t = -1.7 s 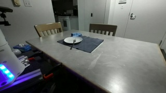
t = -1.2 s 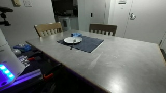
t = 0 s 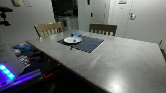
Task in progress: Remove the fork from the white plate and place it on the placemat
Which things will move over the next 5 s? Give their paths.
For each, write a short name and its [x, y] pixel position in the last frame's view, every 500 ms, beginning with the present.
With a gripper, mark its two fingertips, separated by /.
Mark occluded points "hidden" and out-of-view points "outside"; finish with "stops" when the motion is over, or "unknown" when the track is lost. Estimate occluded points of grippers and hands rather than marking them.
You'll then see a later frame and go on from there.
gripper: [90, 4]/[77, 6] [91, 6]/[79, 7] [90, 6]/[78, 7] [84, 15]/[73, 16] [83, 25]/[73, 25] [85, 26]/[75, 26] [84, 26]/[75, 26] [83, 29]/[74, 30] [82, 33]/[73, 33] [80, 36]/[72, 36] [80, 36]/[71, 36]

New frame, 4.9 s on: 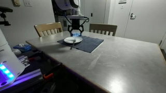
gripper: [80, 36]/[72, 36] [79, 36]/[71, 36] [79, 38]/[70, 38] [78, 39]/[70, 39] [79, 39]/[71, 39] [78, 41]/[71, 41] [77, 42]/[71, 42] [77, 42]/[72, 42] [76, 42]/[73, 42] stops

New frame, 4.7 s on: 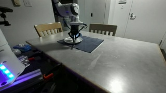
metal fork: [73, 44] [73, 44] [73, 44] [74, 44] [75, 44] [77, 43] [80, 42] [82, 41] [82, 42] [83, 44] [83, 44]
gripper: [75, 42]/[74, 42] [75, 42]/[74, 42] [75, 42]/[74, 42] [76, 43]/[75, 43] [77, 42]/[76, 42] [78, 41]/[77, 41] [81, 41]/[81, 41] [85, 39]/[84, 39] [84, 41]/[84, 41] [85, 43]/[85, 43] [86, 44]/[85, 44]

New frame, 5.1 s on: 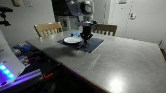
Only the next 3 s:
gripper: [86, 44]/[85, 43] [85, 44]/[85, 43] [86, 43]/[86, 42] [86, 43]/[86, 43] [86, 43]/[86, 43] [87, 44]/[84, 43] [89, 43]/[82, 42]

